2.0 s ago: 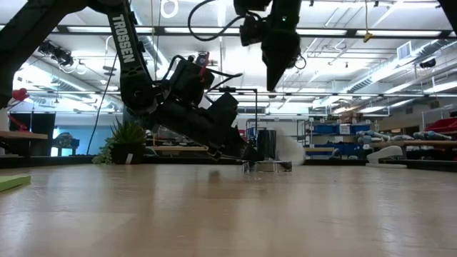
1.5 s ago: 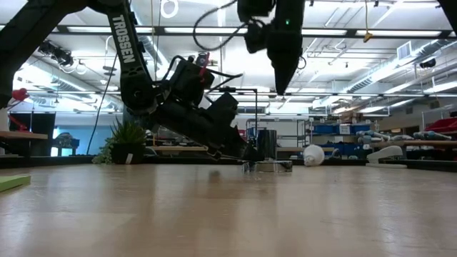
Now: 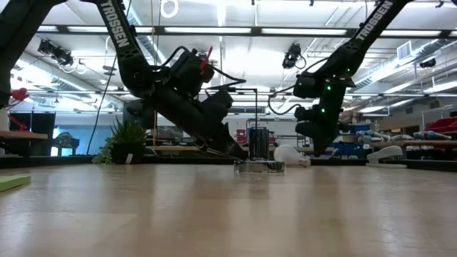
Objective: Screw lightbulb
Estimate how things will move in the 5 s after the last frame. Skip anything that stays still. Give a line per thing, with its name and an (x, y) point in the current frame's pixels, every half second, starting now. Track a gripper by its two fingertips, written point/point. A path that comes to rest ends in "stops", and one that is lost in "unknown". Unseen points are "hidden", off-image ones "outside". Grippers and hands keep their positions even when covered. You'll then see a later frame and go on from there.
white lightbulb: (291, 156) (284, 156) (278, 156) (277, 156) (278, 156) (282, 156) (290, 156) (284, 156) (276, 156) (272, 156) (278, 156)
chrome lamp socket base: (259, 151) (255, 152) (251, 152) stops
robot's left gripper: (245, 157)/(245, 157) (234, 150)/(234, 150) (211, 117)/(211, 117) (192, 100)/(192, 100) (190, 88)/(190, 88) (189, 73)/(189, 73) (168, 79)/(168, 79) (157, 82)/(157, 82) (146, 83)/(146, 83) (140, 76)/(140, 76) (136, 76)/(136, 76)
robot's right gripper: (316, 155)/(317, 155) (300, 151)/(300, 151) (291, 156)/(291, 156) (274, 107)/(274, 107) (281, 95)/(281, 95) (309, 82)/(309, 82) (327, 74)/(327, 74) (345, 70)/(345, 70) (356, 60)/(356, 60) (361, 53)/(361, 53) (365, 41)/(365, 41)

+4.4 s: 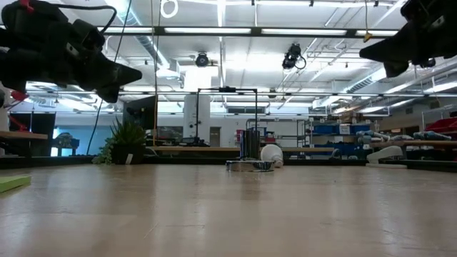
white lightbulb: (271, 156) (277, 156) (287, 156) (284, 156) (277, 156) (275, 156) (279, 156) (286, 156) (283, 156) (277, 156) (283, 156)
robot's left gripper: (142, 77)/(142, 77) (136, 76)/(136, 76) (128, 72)/(128, 72) (111, 65)/(111, 65) (114, 64)/(114, 64) (117, 66)/(117, 66) (118, 67)/(118, 67) stops
robot's right gripper: (359, 55)/(359, 55) (369, 36)/(369, 36) (367, 48)/(367, 48) (379, 40)/(379, 40) (366, 53)/(366, 53) (356, 69)/(355, 70) stops

